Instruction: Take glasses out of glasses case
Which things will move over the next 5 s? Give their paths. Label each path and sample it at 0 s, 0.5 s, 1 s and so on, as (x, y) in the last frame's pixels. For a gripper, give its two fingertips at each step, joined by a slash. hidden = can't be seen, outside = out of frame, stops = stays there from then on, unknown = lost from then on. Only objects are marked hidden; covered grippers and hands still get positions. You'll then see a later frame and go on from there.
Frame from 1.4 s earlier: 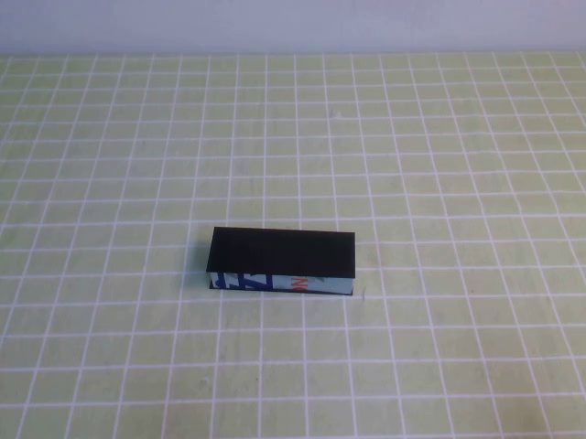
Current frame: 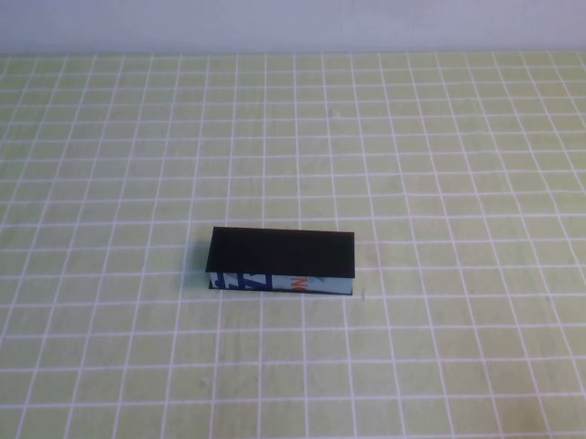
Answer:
robot's left gripper: outside (44, 330)/(44, 330) (153, 179)/(153, 179) (243, 193)/(243, 193) (247, 226)/(247, 226) (244, 228)/(244, 228) (235, 228)/(235, 228) stops
robot's right gripper: outside outside outside outside outside outside (556, 276)/(556, 276) (324, 276)/(324, 276) (273, 287)/(284, 255) (275, 287)/(282, 257) (276, 282)/(280, 259)

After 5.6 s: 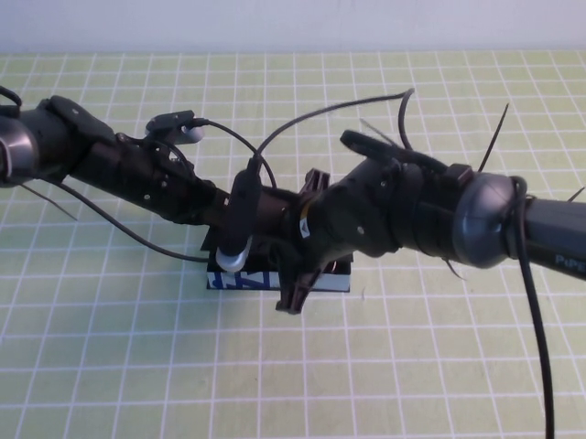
black glasses case with patterned sides: (277, 256) (289, 259) (293, 260) (290, 260) (289, 261) (290, 259) (293, 249) (297, 244) stops
black-framed glasses: (283, 262) (293, 264) stops
robot's left gripper: (235, 223)/(235, 223) (189, 161)/(189, 161) (227, 243)/(227, 243) (232, 240)/(232, 240) (232, 247)/(232, 247) stops
robot's right gripper: (277, 256)/(277, 253) (285, 238)/(285, 237) (288, 232)/(288, 231) (283, 230)/(283, 230) (268, 225)/(280, 211) (275, 301)/(275, 300) (310, 239)/(310, 239) (320, 206)/(320, 206) (302, 218)/(302, 218) (276, 258)/(284, 240) (279, 259)/(286, 240)

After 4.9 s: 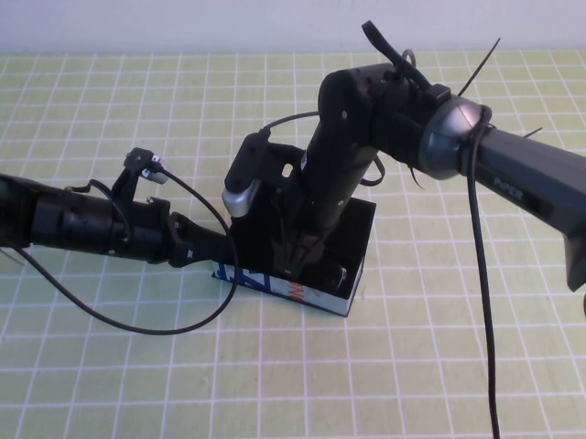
black-framed glasses: (292, 265) (292, 265) (292, 265) (294, 262) (292, 256) (296, 224) (386, 192) (438, 244) (430, 279) stops
robot's left gripper: (232, 250)/(232, 250) (232, 250)/(232, 250) (232, 250)/(232, 250) (232, 250)/(232, 250) (232, 251)/(232, 251) (217, 195)/(217, 195) (205, 170)/(205, 170) (200, 173)/(200, 173) (198, 172)/(198, 172) (191, 155)/(191, 155) (146, 140)/(146, 140)
robot's right gripper: (281, 263)/(288, 243) (277, 256)/(285, 237) (282, 268)/(290, 247) (282, 270)/(290, 249) (286, 264)/(287, 261) (287, 229)/(288, 227) (365, 135)/(367, 134) (429, 239)/(431, 239) (419, 271)/(431, 273) (431, 236)/(451, 238) (548, 275)/(551, 274)

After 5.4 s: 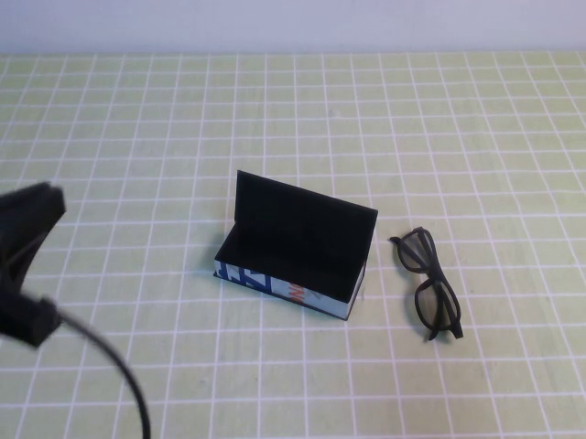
robot's left gripper: (57, 194)/(57, 194) outside outside outside outside outside outside outside outside outside outside

